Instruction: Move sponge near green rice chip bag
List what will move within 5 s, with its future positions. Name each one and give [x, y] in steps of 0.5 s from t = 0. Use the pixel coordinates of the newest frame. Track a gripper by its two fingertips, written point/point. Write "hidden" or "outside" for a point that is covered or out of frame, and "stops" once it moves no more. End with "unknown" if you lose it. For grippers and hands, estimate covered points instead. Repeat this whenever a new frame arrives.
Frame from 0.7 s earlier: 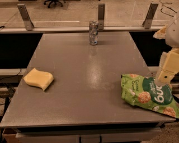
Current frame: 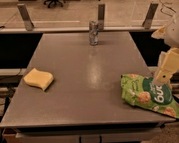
yellow sponge: [39, 79] [39, 79] [39, 79] [39, 79] [39, 79] [39, 79] [39, 79] [38, 78] [38, 77] [38, 74] [43, 66]
robot gripper: [157, 84]/[152, 36] [120, 92]/[117, 47] [96, 96]/[95, 52] [78, 97]/[79, 54] [63, 98]/[66, 56] [49, 99]/[55, 59] [35, 100]/[43, 62] [36, 94]/[43, 66] [38, 88]/[42, 69] [39, 82]/[42, 69] [44, 74]/[48, 61]

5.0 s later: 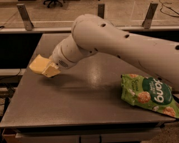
yellow sponge: [43, 66] [46, 65] [58, 62] [75, 58] [91, 58] [102, 60] [107, 63] [111, 66] [114, 68] [115, 70] [115, 70]
robot gripper: [44, 74]/[48, 61] [47, 73]/[50, 60] [58, 70]/[62, 57] [75, 65]/[78, 54] [91, 65]/[94, 54] [103, 67]/[106, 55] [107, 70]/[110, 58] [111, 72]/[114, 61] [110, 77]/[117, 57] [109, 81]/[119, 53] [115, 75]/[127, 48]

